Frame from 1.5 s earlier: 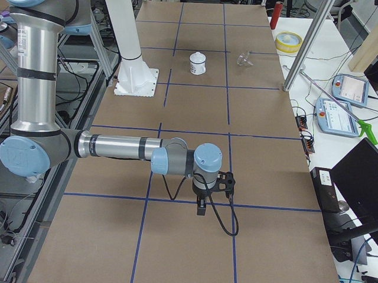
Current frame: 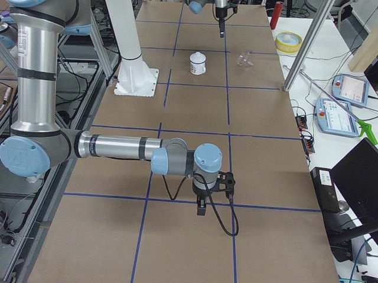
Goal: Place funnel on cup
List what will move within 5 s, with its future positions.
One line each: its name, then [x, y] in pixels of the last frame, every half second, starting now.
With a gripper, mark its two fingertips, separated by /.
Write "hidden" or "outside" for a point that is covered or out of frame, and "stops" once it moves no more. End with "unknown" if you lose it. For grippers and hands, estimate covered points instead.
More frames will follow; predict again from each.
white lid with knob: [198, 57] [198, 57] [198, 57] [198, 57] [198, 57] [198, 57] [198, 57] [198, 57] [198, 52] [200, 40] [201, 30]
robot's left gripper: [220, 35]/[220, 39] [207, 46]/[209, 52] [200, 52]/[202, 58] [197, 52]/[198, 58] [196, 52]/[197, 58] [196, 53]/[197, 58] [196, 53]/[197, 58] [196, 55]/[197, 58] [196, 55]/[197, 58] [197, 48]/[197, 51] [200, 25]/[199, 27]

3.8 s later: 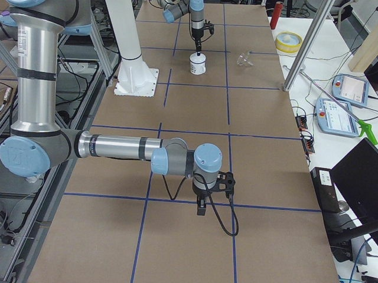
white lid with knob: [198, 57] [199, 45] [200, 33] [202, 34] [205, 42] [205, 49] [203, 53] stops
robot's left gripper: [196, 55]/[197, 58] [197, 54]/[197, 56] [199, 34]/[199, 37] [199, 22]/[198, 24] [205, 35]/[204, 38] [205, 47]/[204, 50] [203, 51]/[202, 53] [202, 52]/[201, 54] [203, 50]/[201, 54] [211, 44]/[213, 49] [222, 47]/[230, 45]

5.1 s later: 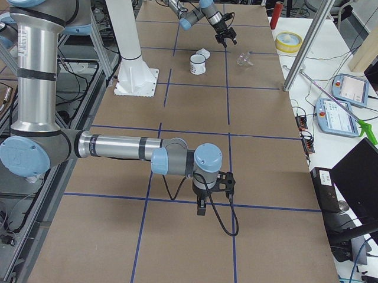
clear funnel: [244, 60] [244, 60] [244, 60] [245, 58] [247, 55] [248, 52] [229, 47] [210, 43] [199, 43] [198, 50] [198, 55]
robot's left gripper: [225, 50]/[234, 47] [237, 58]/[246, 52] [240, 58]/[250, 53] [245, 57]/[250, 54] [250, 52]/[251, 52] [249, 47]/[250, 46] [233, 36]/[233, 36] [212, 37]/[212, 37] [202, 47]/[202, 48] [202, 56]/[202, 56] [201, 61]/[201, 62]

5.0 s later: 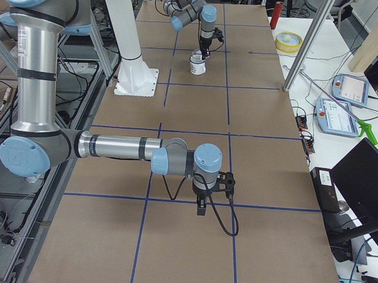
robot's left gripper: [201, 61]/[202, 61] [199, 62]/[200, 62] [199, 62]/[199, 63] [196, 52]/[198, 58] [208, 23]/[207, 30] outside/[217, 3] outside outside stops

